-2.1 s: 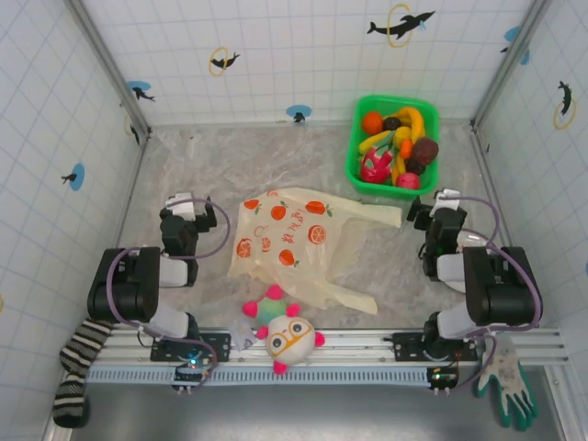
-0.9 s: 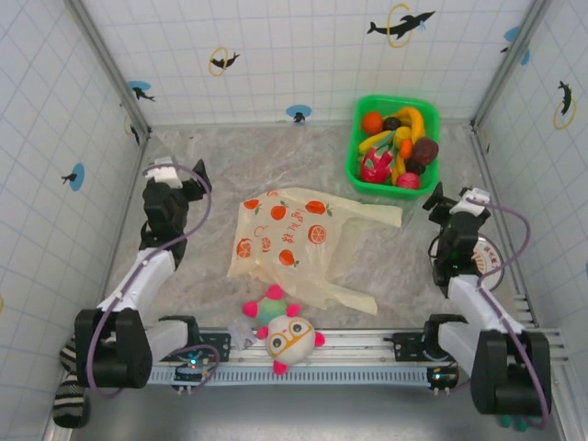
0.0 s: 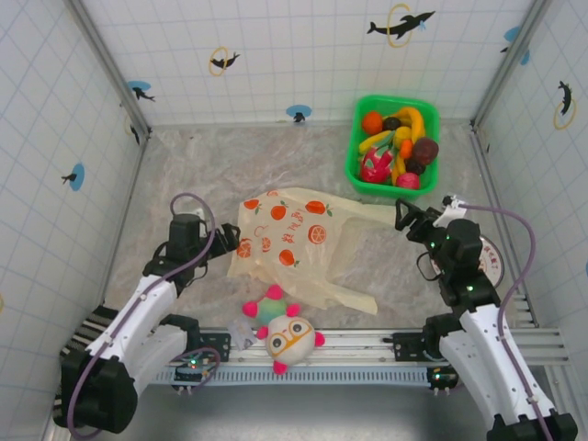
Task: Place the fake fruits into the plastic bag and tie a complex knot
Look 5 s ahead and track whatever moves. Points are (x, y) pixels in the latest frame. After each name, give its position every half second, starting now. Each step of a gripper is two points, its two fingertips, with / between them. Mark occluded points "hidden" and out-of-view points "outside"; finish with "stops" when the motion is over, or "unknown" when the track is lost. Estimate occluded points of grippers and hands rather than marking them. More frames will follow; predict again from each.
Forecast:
plastic bag with orange prints: (298, 245) (299, 245) (292, 241) (275, 213) (267, 212) (275, 214) (275, 214) (275, 214) (275, 214) (281, 213) (292, 213)
robot's left gripper: (211, 240)/(237, 230) (229, 250)/(251, 241) (239, 245)/(243, 243) (227, 201)/(227, 201) (211, 201)/(218, 203) (191, 176)/(213, 179) (277, 197)/(300, 208) (300, 206)/(322, 222) (298, 202)/(316, 220) (300, 204)/(302, 206) (290, 177)/(290, 177)
robot's right gripper: (398, 200)/(426, 209) (390, 205)/(420, 211) (386, 207)/(417, 212) (385, 207)/(418, 209) (386, 213)/(420, 211) (396, 209)/(433, 208) (394, 205)/(430, 210) (413, 202)/(450, 212) (416, 204)/(453, 214) (413, 209)/(449, 219) (380, 218)/(406, 224)

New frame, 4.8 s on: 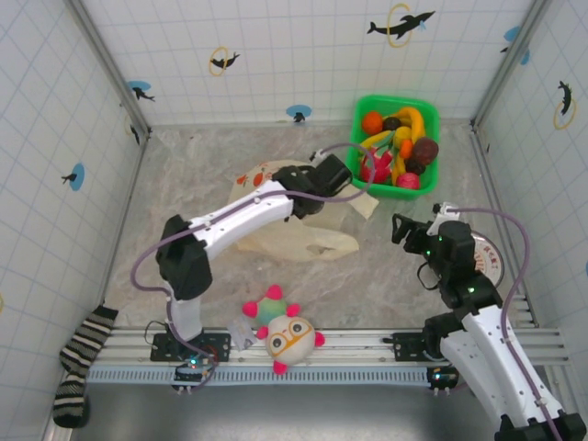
plastic bag with orange prints: (291, 210) (292, 217) (300, 211) (306, 196) (296, 197) (286, 198) (281, 204) (278, 209) stops
robot's left gripper: (295, 183)/(295, 184) (292, 181)/(293, 181) (288, 179)/(288, 179) (273, 176)/(274, 176) (272, 162)/(272, 162) (273, 154)/(273, 154) (269, 162)/(270, 162) (270, 169)/(270, 169) stops
robot's right gripper: (395, 216)/(426, 223) (362, 215)/(386, 219) (354, 178)/(379, 183) (369, 144)/(394, 155) (338, 171)/(363, 174) (348, 216)/(374, 215) (398, 175)/(429, 184) (415, 144)/(445, 154) (411, 141)/(441, 150) (411, 147)/(433, 153) (412, 141)/(435, 147)

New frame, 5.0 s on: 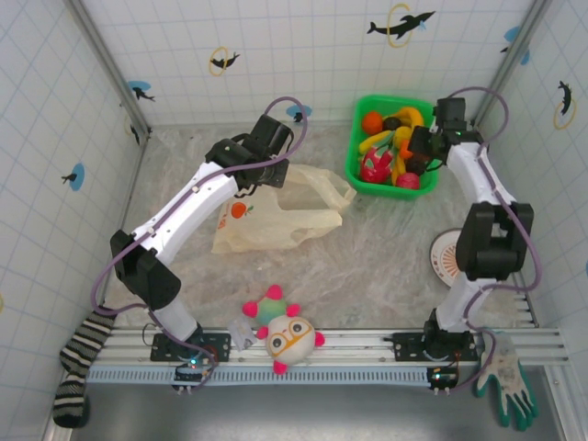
plastic bag with orange prints: (278, 209) (279, 209) (280, 210) (271, 211) (274, 208) (282, 213) (287, 217) (287, 215) (288, 213) (287, 219) (280, 221)
dark red apple: (424, 149) (379, 164) (314, 191) (300, 201) (300, 203) (321, 190) (322, 195) (313, 199) (304, 202) (298, 212) (293, 217)
robot's left gripper: (271, 169)/(271, 170) (272, 170)/(273, 170) (276, 171)/(276, 171) (278, 171)/(279, 171) (281, 175)/(281, 175) (283, 185)/(283, 185) (283, 187)/(283, 188) (291, 188)/(292, 188) (294, 182)/(295, 182) (287, 189)/(288, 189) (280, 190)/(280, 190)
robot's right gripper: (412, 141)/(435, 147) (370, 159)/(391, 160) (302, 192)/(320, 183) (288, 202)/(307, 193) (285, 207)/(303, 196) (308, 194)/(324, 184) (313, 197)/(327, 188) (296, 203)/(310, 191) (291, 202)/(308, 192) (286, 216)/(303, 208) (281, 217)/(305, 207)

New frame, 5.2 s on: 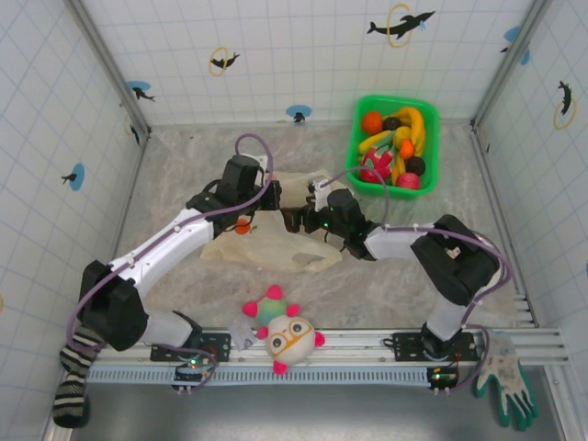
robot's right gripper: (282, 210)/(306, 200) (292, 216)/(316, 204) (319, 200)/(346, 192) (371, 175)/(403, 180) (370, 156)/(398, 165) (365, 151)/(391, 162) (365, 151)/(388, 162) (364, 151)/(385, 163) (371, 132)/(386, 142) (362, 150)/(389, 160) (356, 159)/(384, 166)

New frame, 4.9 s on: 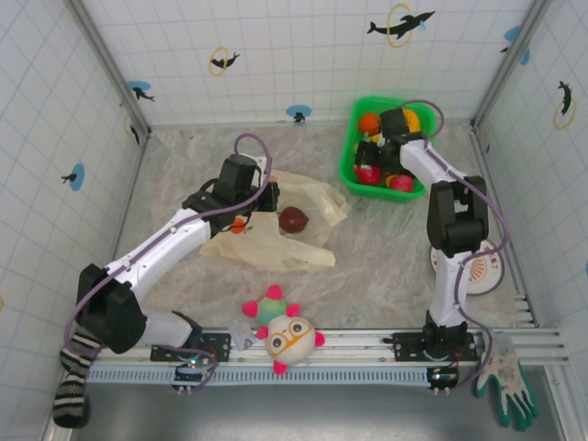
dragon fruit: (368, 164) (367, 164) (372, 161) (378, 157) (385, 152) (393, 147) (341, 198) (309, 219) (295, 225) (291, 223) (279, 224)
robot's right gripper: (357, 159)/(385, 166) (352, 161)/(379, 167) (353, 160)/(379, 167) (359, 150)/(385, 158) (374, 142)/(397, 155) (387, 135)/(408, 149) (330, 201)/(351, 197) (298, 227)/(322, 215) (287, 236)/(311, 225) (282, 226)/(305, 221) (268, 213)/(289, 212)

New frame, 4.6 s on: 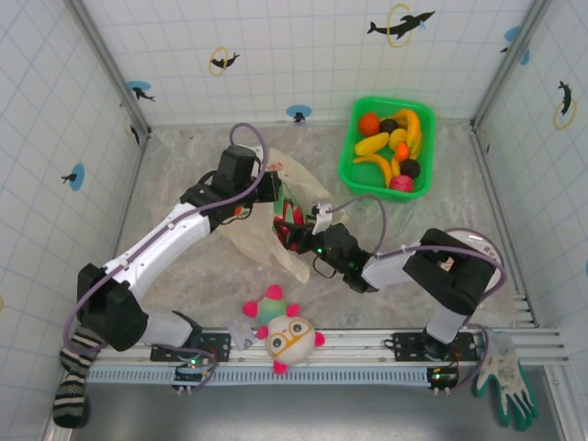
plastic bag with orange prints: (275, 215) (274, 217) (273, 220) (269, 219) (266, 218) stops
dragon fruit: (290, 223) (276, 224) (261, 225) (258, 223) (255, 221) stops
pink-red round fruit: (401, 185) (401, 185) (401, 185) (401, 185) (401, 185) (401, 185) hidden (401, 185) (401, 185) (398, 185) (383, 188)
robot's left gripper: (279, 182)/(280, 182) (277, 184)/(277, 184) (269, 188)/(270, 188) (258, 188)/(258, 188) (255, 189)/(256, 189) (255, 189)/(256, 189) (258, 190)/(258, 190) stops
robot's right gripper: (278, 221)/(301, 216) (263, 211)/(284, 211) (249, 217)/(272, 217) (251, 214)/(274, 213) (269, 208)/(293, 207) (286, 199)/(306, 203) (352, 166)/(382, 171) (387, 170)/(420, 171) (389, 179)/(416, 180) (389, 184)/(408, 185) (392, 170)/(412, 172)

